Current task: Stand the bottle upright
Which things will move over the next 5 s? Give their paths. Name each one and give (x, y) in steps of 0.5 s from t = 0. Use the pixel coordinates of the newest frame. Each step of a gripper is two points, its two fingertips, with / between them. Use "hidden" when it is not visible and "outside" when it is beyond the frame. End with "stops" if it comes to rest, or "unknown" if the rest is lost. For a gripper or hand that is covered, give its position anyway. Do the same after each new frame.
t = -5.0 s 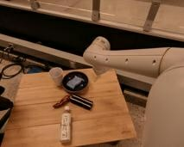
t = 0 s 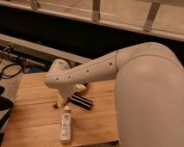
robot's right gripper: (63, 107)/(83, 89) (59, 110)/(81, 94) (60, 110)/(81, 95) (59, 112)/(80, 97) (58, 112)/(79, 97) (59, 113)/(82, 103) (52, 120)/(75, 107) (52, 120)/(74, 107) (51, 121)/(73, 107) (51, 120)/(73, 107) (53, 117)/(76, 107)

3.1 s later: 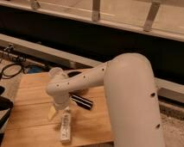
white plastic bottle: (66, 126) (66, 126) (66, 126) (66, 126) (66, 125) (65, 123) (65, 122) (64, 120) (64, 118) (63, 116) (63, 115)
robot's right gripper: (52, 120)/(74, 106) (51, 120)/(74, 107) (51, 121)/(72, 107) (51, 119)/(73, 106) (54, 116)/(77, 107) (56, 116)/(74, 109) (62, 115)/(69, 112) (63, 112)/(65, 111) (61, 108)/(63, 107) (59, 105)/(61, 104) (58, 103)/(60, 102)

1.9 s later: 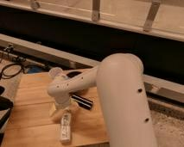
white plastic bottle: (66, 126) (65, 124) (65, 122) (64, 120) (64, 118) (64, 117) (63, 115) (63, 113) (62, 111) (62, 110) (61, 108)
robot's right gripper: (53, 117)/(76, 107) (55, 117)/(76, 108) (61, 115)/(71, 112) (63, 112)/(65, 111) (61, 109)/(63, 108) (59, 106)/(61, 105) (58, 104)/(60, 102) (56, 102)/(58, 100) (55, 100)/(57, 98) (54, 98)/(56, 97) (52, 97)/(54, 95)

